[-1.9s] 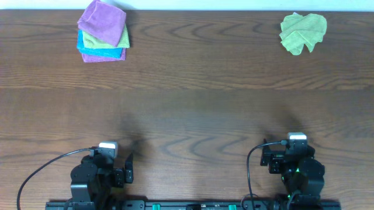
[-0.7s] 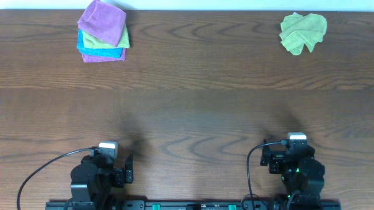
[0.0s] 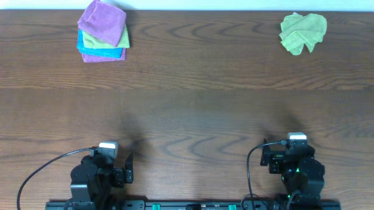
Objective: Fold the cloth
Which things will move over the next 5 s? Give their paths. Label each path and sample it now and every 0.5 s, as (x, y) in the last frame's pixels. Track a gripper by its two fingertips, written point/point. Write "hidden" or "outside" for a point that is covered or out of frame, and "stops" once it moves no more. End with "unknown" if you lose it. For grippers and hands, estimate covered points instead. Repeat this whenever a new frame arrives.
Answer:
robot's right gripper: (265, 141)/(295, 140) (265, 140)/(295, 140) (274, 125)/(307, 128) (287, 88)/(324, 91) (286, 59)/(321, 63) (288, 40)/(322, 46) (306, 31)/(335, 43) (305, 27)/(331, 39) (309, 6)/(335, 18) (318, 9)/(338, 26) (315, 18)/(330, 37)

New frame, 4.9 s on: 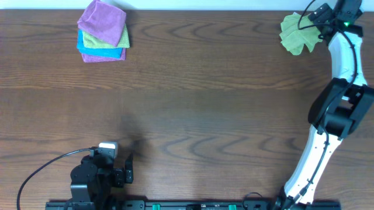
light green cloth: (303, 33) (302, 33) (300, 33) (298, 36) (286, 54) (257, 82) (211, 107) (180, 117) (195, 100) (203, 89) (203, 89)
robot's left gripper: (103, 151)/(132, 155) (103, 151)/(132, 155) (103, 151)/(132, 155) (103, 151)/(132, 155) (103, 151)/(132, 155) (103, 151)/(132, 155) (103, 151)/(132, 155) (103, 151)/(132, 155) (105, 154)/(131, 150) (127, 147)/(144, 139) (151, 123)/(170, 113)
robot's right gripper: (318, 15)/(334, 35) (307, 29)/(320, 46) (313, 35)/(313, 35) (305, 36)/(305, 36) (293, 41)/(293, 41) (273, 63)/(273, 63) (204, 90)/(204, 90) (182, 96)/(182, 96) (252, 66)/(283, 66) (245, 80)/(273, 84) (247, 84)/(273, 90)

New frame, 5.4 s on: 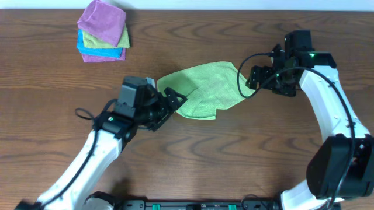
robot's left gripper: (171, 114)/(187, 98) (198, 128)/(211, 108) (205, 130)/(215, 108) (205, 124)/(211, 109) (207, 121)/(212, 110) (208, 118)/(208, 117) (201, 116)/(201, 116) (199, 119)/(200, 119) (197, 118)/(197, 117) (197, 117)/(197, 117) (183, 113)/(183, 113)
robot's right gripper: (247, 83)/(273, 89) (247, 85)/(273, 91) (246, 85)/(271, 92) (245, 86)/(270, 93) (245, 87)/(270, 94) (245, 89)/(270, 96) (240, 90)/(263, 95) (237, 89)/(258, 96) (235, 87)/(254, 93) (236, 87)/(243, 90) (241, 102)/(241, 102)

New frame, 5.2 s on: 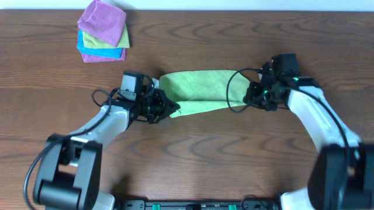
light green cloth: (205, 92) (213, 94) (214, 86) (206, 60) (205, 39) (205, 43) (203, 63) (198, 76) (199, 96) (197, 111) (197, 103)
robot's left gripper: (179, 107)/(180, 107) (179, 99)/(179, 99) (168, 66)/(169, 66) (169, 40)/(169, 40) (170, 13)/(170, 13) (175, 39)/(175, 39) (171, 72)/(172, 72) (165, 94)/(165, 94) (162, 120)/(162, 120) (161, 143)/(161, 143) (164, 118)/(165, 117)
robot's right gripper: (244, 99)/(244, 99) (246, 95)/(246, 95) (246, 68)/(246, 68) (240, 39)/(240, 39) (243, 14)/(243, 14) (243, 42)/(243, 42) (242, 70)/(242, 70) (231, 95)/(231, 95) (234, 115)/(234, 115) (225, 138)/(225, 138) (222, 110)/(222, 110)

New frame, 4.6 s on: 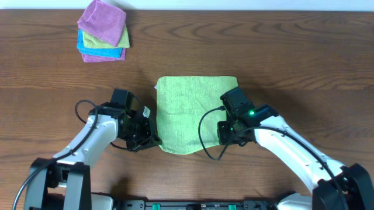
light green cloth: (197, 114) (198, 101) (197, 96) (197, 93) stops
robot's left gripper: (161, 142)/(161, 142) (164, 112)/(164, 112) (157, 92)/(158, 92) (162, 90)/(162, 89) (162, 87)/(162, 87) (160, 86)/(160, 86) (154, 85)/(166, 77) (168, 84)/(171, 81) (167, 95)/(169, 92) stops
robot's right gripper: (225, 138)/(225, 138) (222, 105)/(222, 105) (227, 86)/(227, 86) (224, 81)/(224, 81) (225, 78)/(225, 78) (220, 79)/(230, 78) (219, 76)/(239, 74) (231, 87)/(253, 96) (227, 92)/(247, 105) (223, 97)/(243, 111) (222, 89)/(237, 100)

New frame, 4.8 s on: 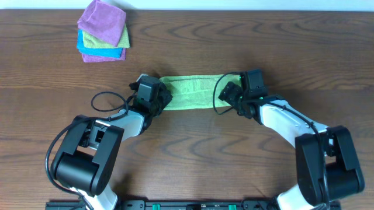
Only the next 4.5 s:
light green cloth: (199, 92) (199, 91) (198, 90) (188, 89) (182, 90) (177, 90) (174, 91) (171, 92) stops
robot's left gripper: (167, 94)/(169, 92) (167, 95)/(169, 92) (166, 94)/(168, 93) (162, 93)/(163, 91) (162, 92)/(163, 92) (161, 88)/(161, 87) (150, 88)/(151, 87) (128, 87)/(130, 86) stops
robot's right gripper: (222, 92)/(239, 105) (228, 90)/(233, 94) (229, 91)/(229, 91) (209, 85)/(209, 85) (195, 88)/(195, 88) (188, 86)/(188, 86) (179, 81)/(179, 81) (170, 90)/(170, 90) (162, 91)/(164, 91) (146, 102)/(158, 98)

